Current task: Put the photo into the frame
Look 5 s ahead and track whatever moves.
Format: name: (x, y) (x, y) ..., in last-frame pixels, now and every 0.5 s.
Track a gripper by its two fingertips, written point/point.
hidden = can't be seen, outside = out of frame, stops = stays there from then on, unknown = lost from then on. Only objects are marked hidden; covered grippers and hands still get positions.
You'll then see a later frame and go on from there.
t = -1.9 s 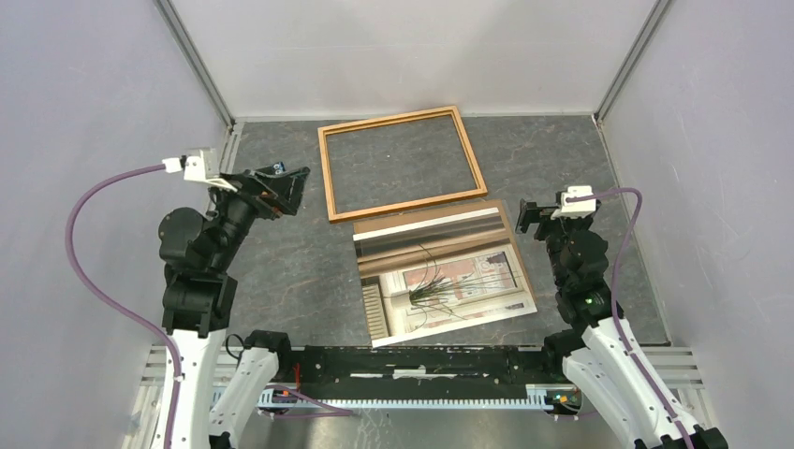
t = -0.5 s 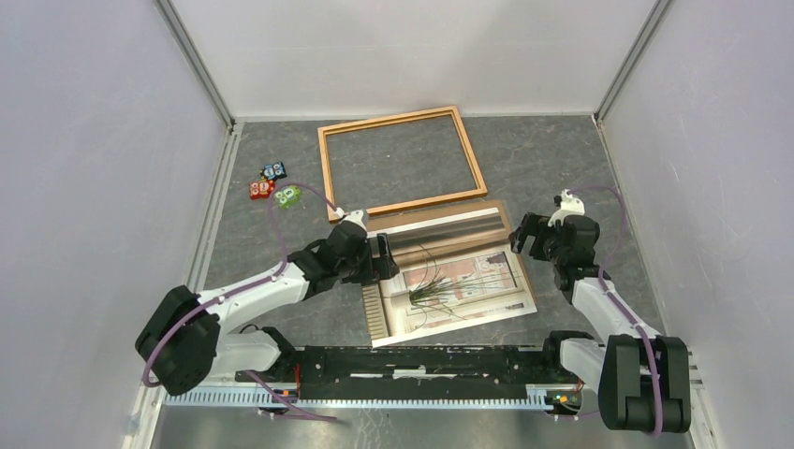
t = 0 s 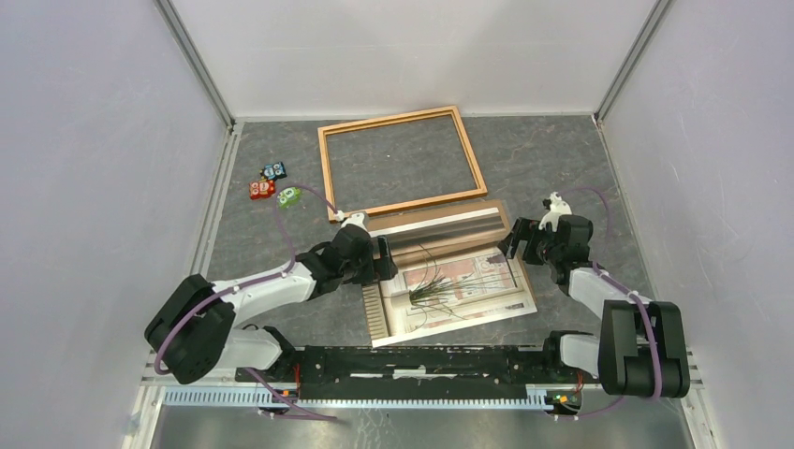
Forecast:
clear transparent sheet: (440, 267) (440, 262) (438, 263) (436, 263) (435, 263) (433, 263) (431, 263) (428, 262) (424, 260) (421, 258) (415, 248)
robot's left gripper: (365, 273)/(395, 269) (365, 270)/(395, 266) (349, 268)/(380, 263) (336, 276)/(368, 269) (331, 282)/(362, 269) (330, 285)/(360, 270) (329, 284)/(360, 270) (328, 289)/(355, 270) (339, 282)/(359, 263) (351, 268)/(360, 258) (349, 265)/(349, 265)
robot's right gripper: (499, 244)/(526, 247) (496, 237)/(520, 240) (485, 244)/(502, 246) (480, 250)/(493, 253) (481, 253)/(497, 257) (484, 258)/(506, 263) (484, 274)/(510, 274) (478, 269)/(502, 268) stops

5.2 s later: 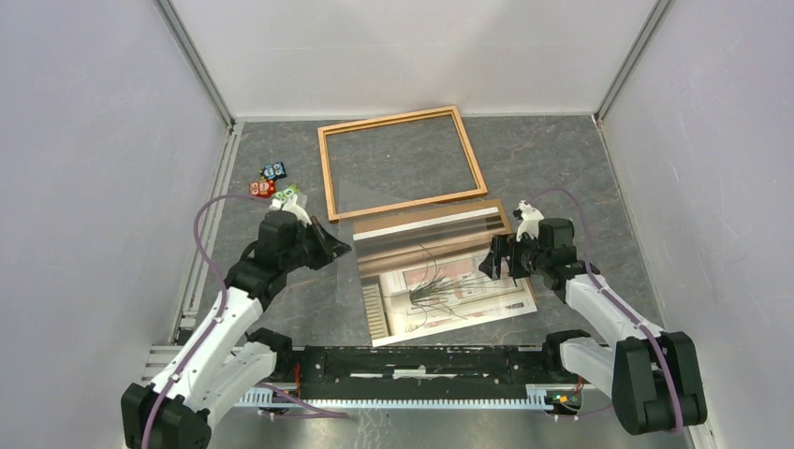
clear transparent sheet: (412, 243) (396, 212) (410, 199) (397, 173) (385, 158) (385, 159) (379, 167) (377, 174) stops
robot's left gripper: (349, 247)/(349, 247) (343, 217)/(343, 217) (351, 197)/(351, 197) (340, 151)/(340, 151) (339, 133)/(339, 133) (328, 152)/(328, 152) (326, 163)/(326, 163) (321, 167)/(321, 167) (321, 185)/(321, 185) stops
robot's right gripper: (480, 266)/(507, 262) (473, 249)/(496, 242) (468, 237)/(489, 225) (468, 217)/(489, 210) (484, 154)/(505, 158) (459, 194)/(472, 207) (428, 191)/(433, 208) (436, 181)/(437, 198) (441, 187)/(442, 200) (443, 194)/(446, 206) (447, 192)/(449, 202)

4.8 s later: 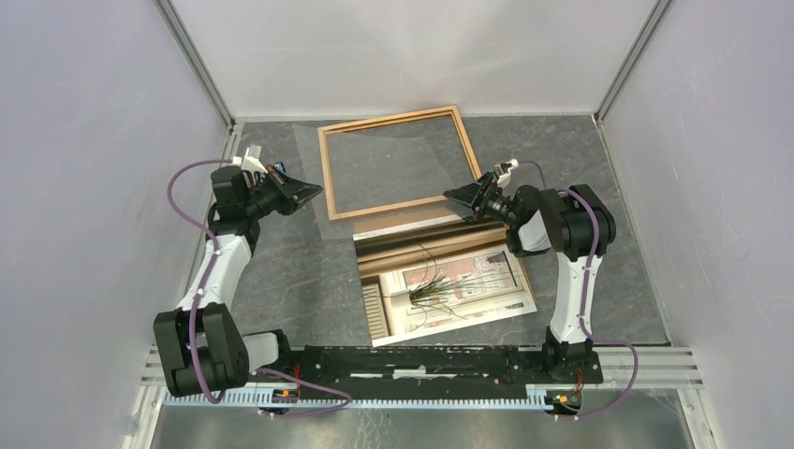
clear transparent sheet: (378, 179) (378, 177) (381, 174) (383, 174) (382, 174) (381, 172) (387, 168) (392, 163) stops
robot's left gripper: (321, 188)/(321, 188) (320, 189)/(320, 189) (321, 185)/(321, 185) (325, 183)/(325, 183) (324, 183)/(324, 183) (310, 192)/(320, 181) (297, 191)/(315, 169) (302, 171)/(320, 150) (313, 177)/(329, 157) (319, 178)/(336, 159) (320, 177)/(337, 158)
robot's right gripper: (445, 194)/(447, 205) (449, 196)/(451, 203) (448, 196)/(450, 199) (445, 197)/(447, 199) (445, 195)/(446, 195) (443, 177)/(443, 177) (446, 151)/(446, 151) (451, 151)/(451, 151) (451, 156)/(451, 156) stops

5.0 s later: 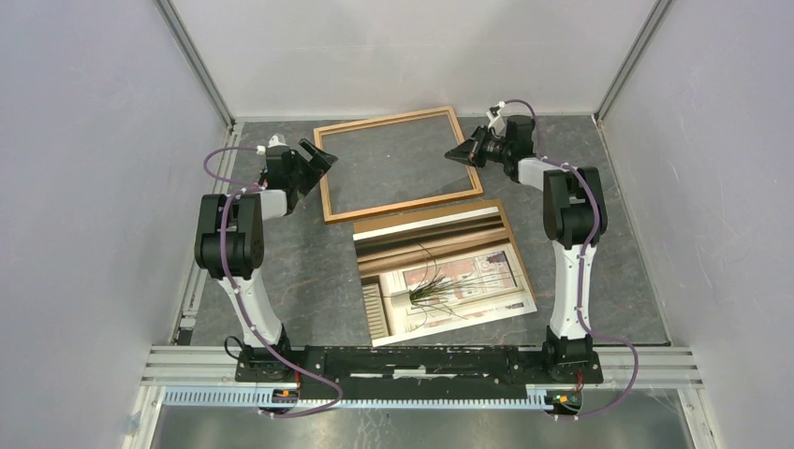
robot's left gripper: (320, 177)/(337, 158) (321, 177)/(337, 158) (322, 177)/(337, 157) (323, 176)/(337, 156) (323, 176)/(337, 156) (300, 178)/(313, 158) (273, 172)/(287, 150) (273, 174)/(288, 153) (300, 181)/(316, 161) stops
robot's right gripper: (446, 156)/(446, 156) (445, 150)/(445, 150) (447, 153)/(447, 153) (445, 164)/(451, 168) (443, 150)/(443, 150) (421, 135)/(421, 135) (396, 119)/(396, 119) (397, 140)/(397, 140) (429, 150)/(429, 150) (431, 156)/(431, 156) (430, 160)/(430, 160)

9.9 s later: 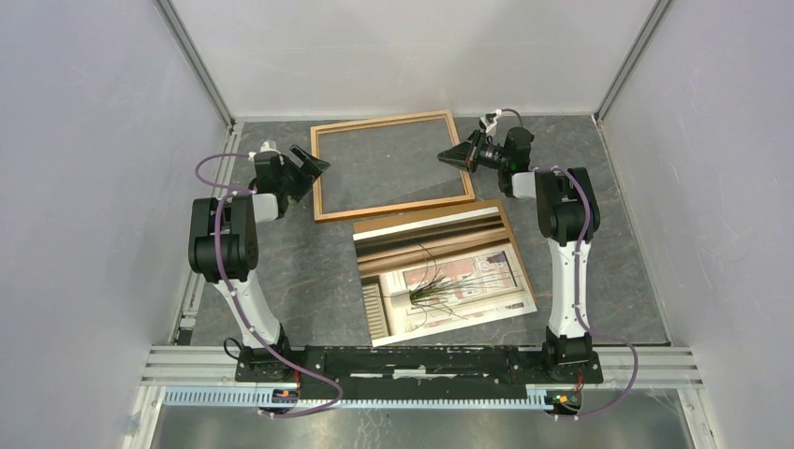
robot's left gripper: (313, 184)/(329, 164) (313, 183)/(329, 164) (288, 156)/(307, 136) (286, 163)/(305, 143) (290, 172)/(310, 152) (291, 173)/(311, 154) stops
robot's right gripper: (439, 157)/(439, 159) (439, 161)/(439, 161) (417, 136)/(417, 136) (409, 136)/(409, 136) (424, 143)/(424, 143) (428, 152)/(428, 152) (433, 152)/(433, 152) (433, 158)/(433, 158) stops

